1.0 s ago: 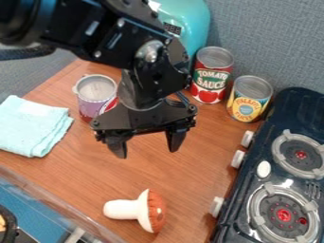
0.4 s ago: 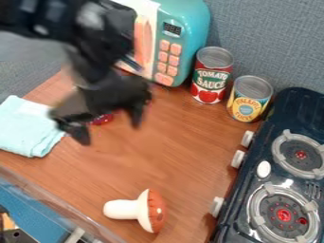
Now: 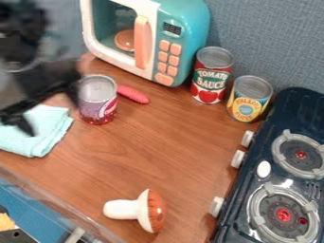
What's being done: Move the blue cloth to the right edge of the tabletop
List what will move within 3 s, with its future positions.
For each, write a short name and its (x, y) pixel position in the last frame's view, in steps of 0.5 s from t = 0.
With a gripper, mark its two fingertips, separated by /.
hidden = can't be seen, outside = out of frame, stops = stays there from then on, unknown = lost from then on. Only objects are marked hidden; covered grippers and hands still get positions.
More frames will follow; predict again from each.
light blue folded cloth: (27, 126) (27, 126) (27, 126) (33, 129) (59, 145) (107, 164) (144, 177)
plush mushroom with brown cap: (138, 211) (138, 211) (138, 211) (138, 211) (138, 211) (146, 215) (154, 220)
black robot gripper: (32, 135)/(77, 108) (23, 137)/(59, 111) (14, 138)/(42, 114) (13, 142)/(33, 119) (41, 155)/(62, 131) (89, 171)/(111, 147) (125, 183)/(148, 158)

